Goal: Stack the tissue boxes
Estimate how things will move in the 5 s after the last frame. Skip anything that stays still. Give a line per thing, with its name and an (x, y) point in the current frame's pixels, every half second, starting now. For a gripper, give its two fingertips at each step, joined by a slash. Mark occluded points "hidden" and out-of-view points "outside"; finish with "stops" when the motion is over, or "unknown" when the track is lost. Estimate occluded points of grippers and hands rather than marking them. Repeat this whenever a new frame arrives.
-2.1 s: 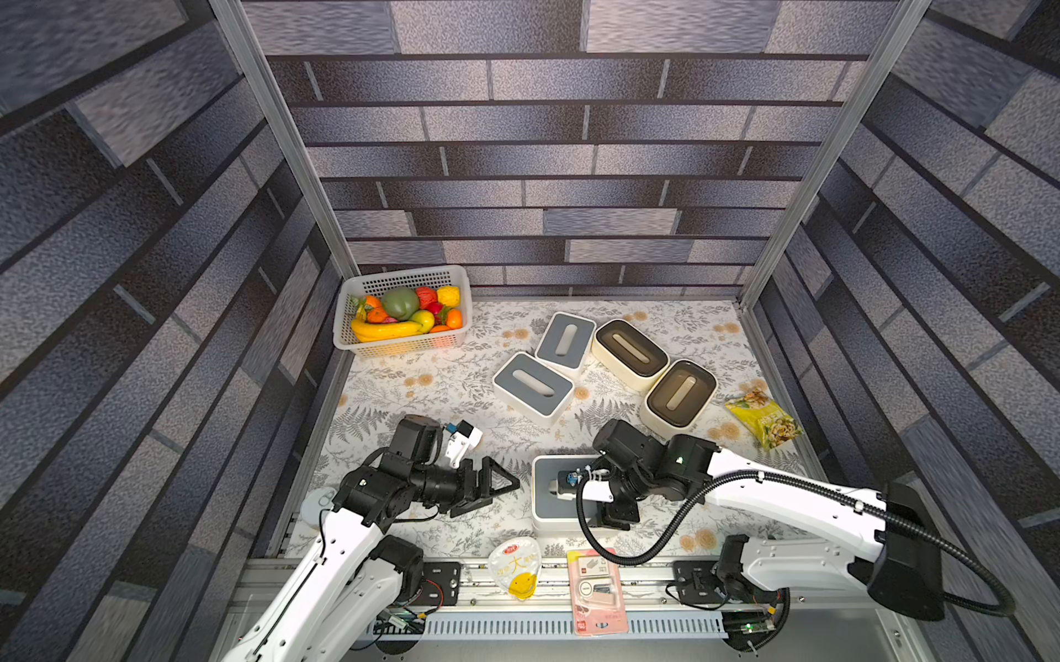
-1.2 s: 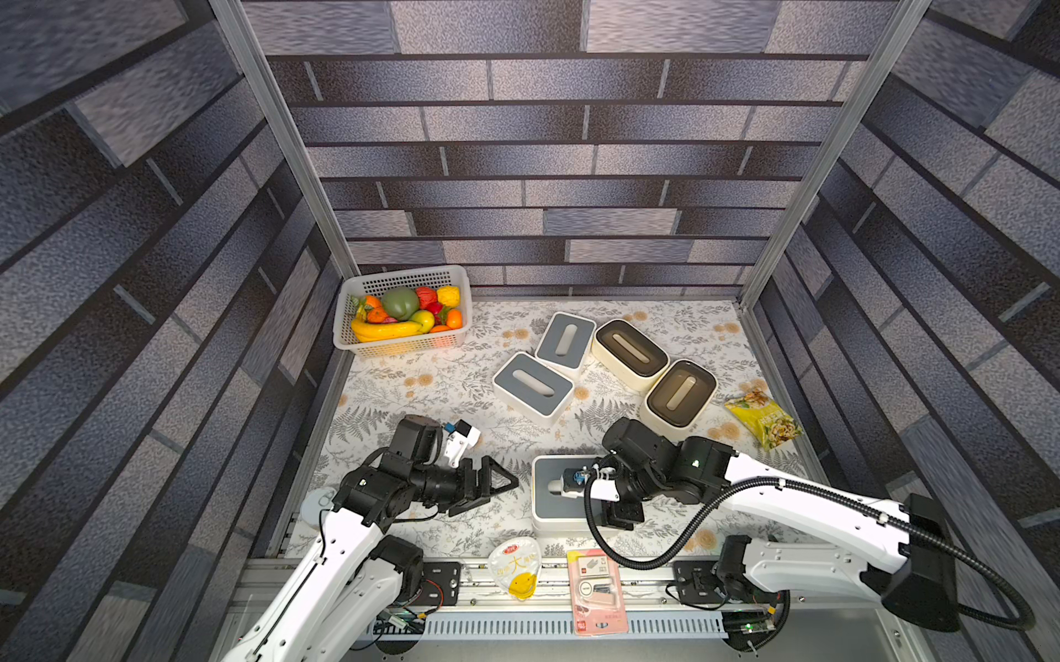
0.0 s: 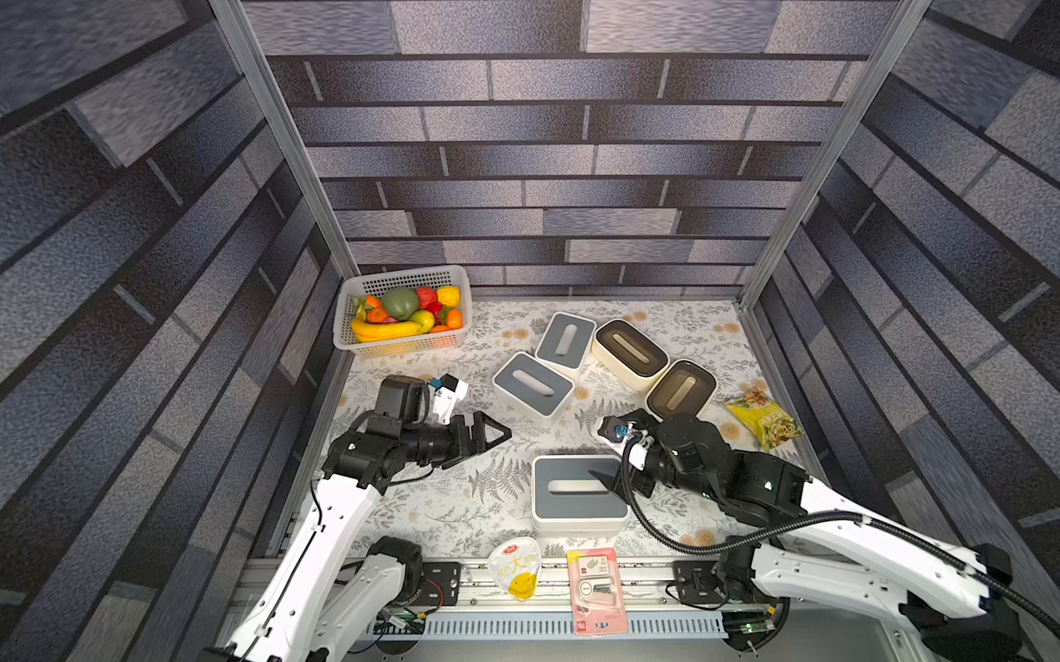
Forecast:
robot's left gripper: (482, 447)/(510, 434) (460, 412)/(486, 389) (439, 408)/(466, 384) (440, 412)/(467, 388) stops
robot's right gripper: (590, 472)/(611, 423) (551, 394)/(583, 365) (512, 389)/(536, 361) (513, 396)/(534, 373) (515, 401)/(534, 380) (518, 403)/(534, 386) (520, 403)/(533, 388) stops

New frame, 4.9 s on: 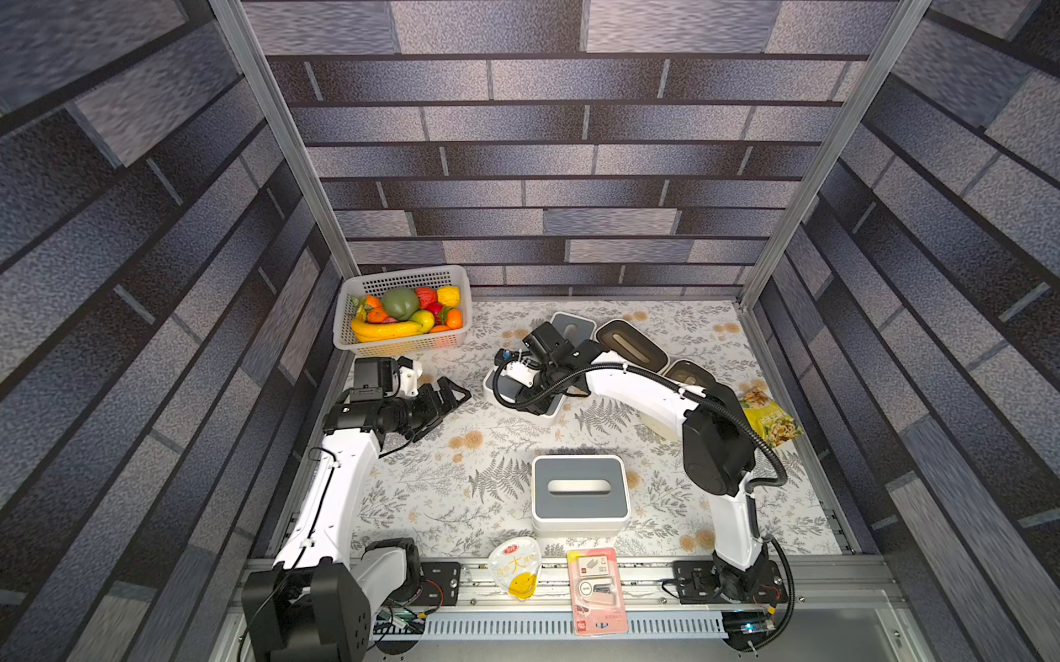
white tissue box with grey lid: (525, 384) (527, 381) (542, 374) (573, 393) (589, 403) (603, 415) (606, 433) (600, 444) (596, 452) (593, 460) (591, 465)
robot's left gripper: (442, 418)/(470, 395) (448, 418)/(477, 397) (467, 413)/(496, 401) (487, 421)/(513, 416) (493, 434)/(515, 434) (494, 455)/(514, 449) (495, 467)/(515, 460) (494, 477)/(514, 466) stops
robot's right gripper: (516, 407)/(525, 391) (519, 401)/(528, 385) (538, 400)/(547, 382) (573, 423)/(582, 402) (588, 434)/(596, 413) (604, 446)/(611, 424) (609, 465)/(613, 441) (607, 476)/(607, 451) (604, 488)/(602, 462) (601, 497)/(599, 470) (599, 501)/(597, 474)

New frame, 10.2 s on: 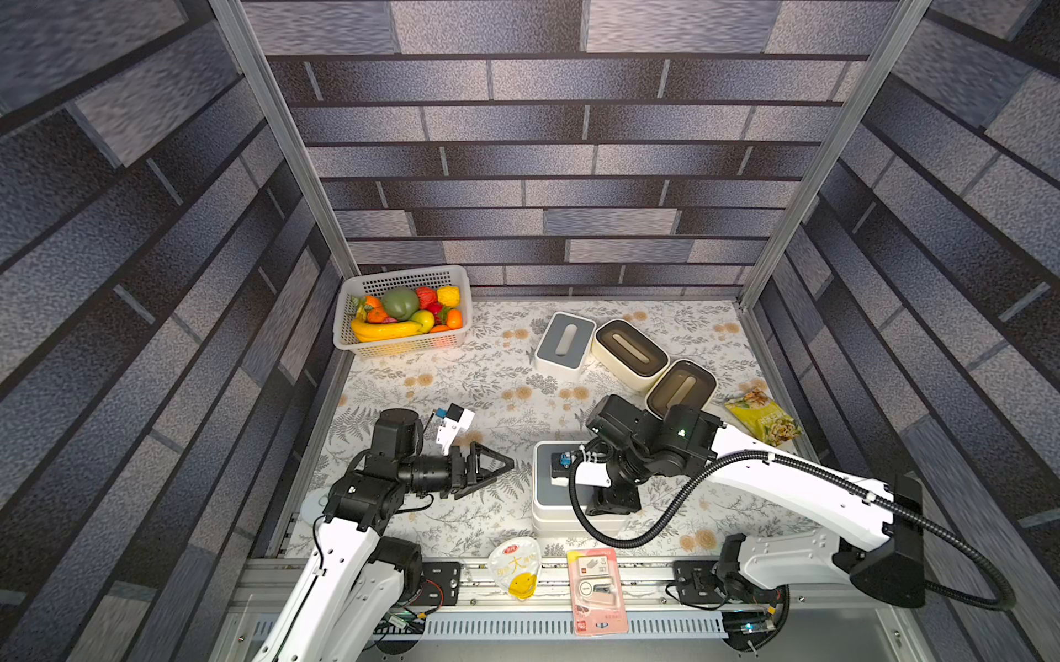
robot's left gripper: (496, 476)/(513, 464) (496, 476)/(513, 464) (496, 475)/(512, 463) (496, 475)/(511, 462) (495, 475)/(511, 461) (495, 475)/(511, 461) (495, 475)/(511, 461) (495, 475)/(511, 461) (495, 475)/(511, 461) (494, 466)/(512, 451) (495, 385)/(520, 368)
robot's right gripper: (588, 513)/(585, 487) (588, 514)/(585, 486) (588, 514)/(585, 485) (587, 517)/(584, 488) (586, 516)/(583, 488) (585, 517)/(582, 490) (585, 518)/(582, 488) (585, 520)/(583, 486) (586, 517)/(584, 482) (593, 509)/(592, 468) (585, 377)/(611, 355)

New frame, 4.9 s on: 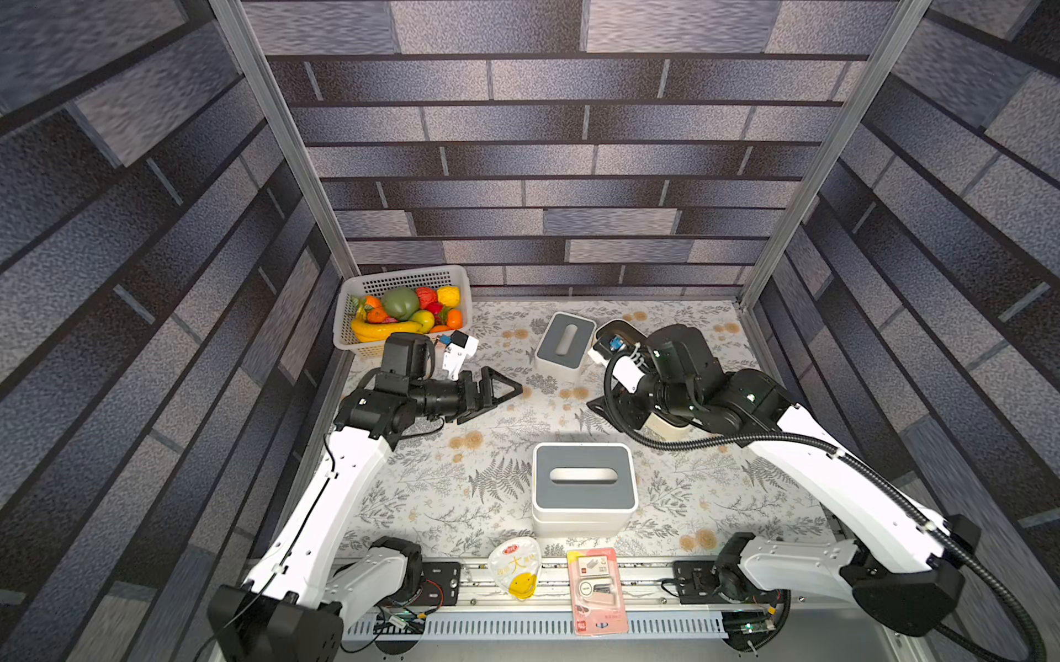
white tissue box with grey lid: (565, 346) (565, 346) (565, 346) (565, 346) (565, 346) (565, 346) (565, 346) (545, 324) (549, 330) (554, 341) (559, 360)
robot's left gripper: (496, 402)/(520, 389) (484, 362)/(522, 355) (525, 339)/(554, 345) (536, 327)/(564, 336) (536, 338)/(560, 346) (540, 337)/(557, 344) (539, 337)/(555, 342) (520, 314)/(537, 321) (520, 315)/(539, 323) (524, 319)/(542, 329) (526, 342)/(542, 356)
robot's right gripper: (589, 405)/(610, 376) (575, 358)/(602, 347) (600, 367)/(629, 361) (599, 385)/(630, 380) (593, 382)/(627, 376) (593, 386)/(627, 380) (594, 388)/(628, 382) (604, 390)/(638, 382) (621, 408)/(655, 399) (633, 426)/(666, 415) (643, 441)/(674, 429)

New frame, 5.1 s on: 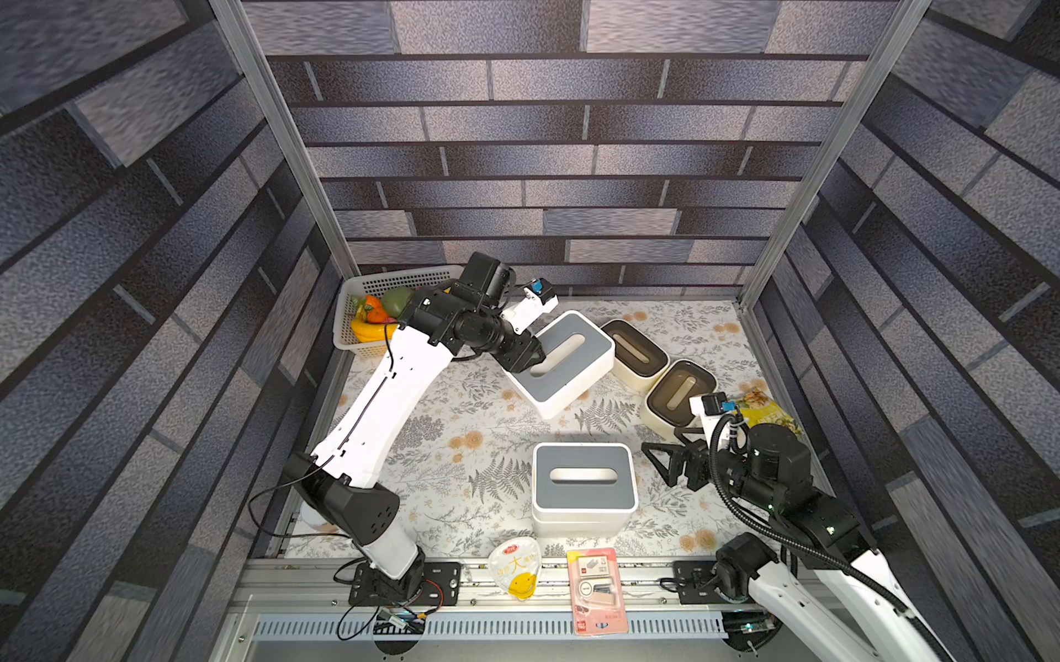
white tissue box with grey lid: (560, 364) (565, 391) (569, 416) (573, 436) (573, 447) (576, 449) (579, 455) (582, 457) (585, 461) stops
robot's left gripper: (528, 343)/(543, 358) (535, 362)/(546, 380) (542, 381)/(549, 402) (551, 401)/(555, 426) (555, 409)/(557, 434) (558, 410)/(559, 435) (564, 416)/(565, 441) (566, 417)/(567, 442) stops
robot's right gripper: (642, 446)/(672, 432) (641, 459)/(668, 440) (640, 469)/(664, 446) (643, 477)/(663, 452) (646, 482)/(663, 461) (645, 488)/(661, 470) stops

